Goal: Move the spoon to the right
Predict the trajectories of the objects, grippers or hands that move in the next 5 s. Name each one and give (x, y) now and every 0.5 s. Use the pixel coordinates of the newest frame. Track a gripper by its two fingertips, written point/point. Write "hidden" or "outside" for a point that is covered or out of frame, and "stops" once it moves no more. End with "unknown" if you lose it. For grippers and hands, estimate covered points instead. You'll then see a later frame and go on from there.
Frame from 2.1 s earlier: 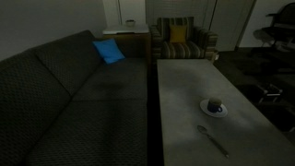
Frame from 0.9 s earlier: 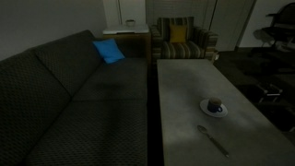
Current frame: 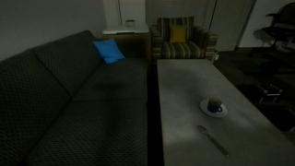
black robot gripper: outside outside (241, 66)/(264, 65) (224, 95)/(246, 90) (224, 110)/(245, 105) (224, 124)/(245, 119) (224, 138)/(246, 134) (218, 142)/(239, 138) (211, 146)/(231, 142) (210, 147)/(229, 143) (211, 151)/(228, 145)

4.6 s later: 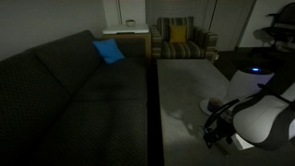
metal spoon: (213, 140) (213, 140) (213, 140) (213, 140) (211, 139) (202, 125) (207, 126) (212, 128) (221, 129) (235, 125) (241, 120)
black robot gripper: (210, 148)/(229, 143) (211, 152)/(228, 146) (213, 150)/(224, 145) (215, 147)/(220, 144) (214, 144)/(217, 142) (205, 129)/(207, 127) (209, 130)/(212, 129) (214, 132)/(216, 131) (223, 133)/(225, 132) (236, 130)/(238, 129) (241, 125)/(242, 124)

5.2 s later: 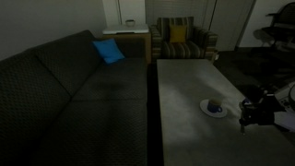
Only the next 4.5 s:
metal spoon: (242, 118) (242, 119) (242, 117) (244, 117) (244, 116) (238, 114) (235, 113) (237, 114) (240, 116) (242, 116)
black robot gripper: (241, 123)/(242, 121) (240, 122)/(242, 121) (241, 121)/(243, 121) (243, 121)/(246, 121) (242, 121)/(245, 121) (237, 119)/(239, 120) (232, 118)/(238, 120) (234, 118)/(245, 124) (235, 119)/(252, 129) (236, 120)/(256, 132)

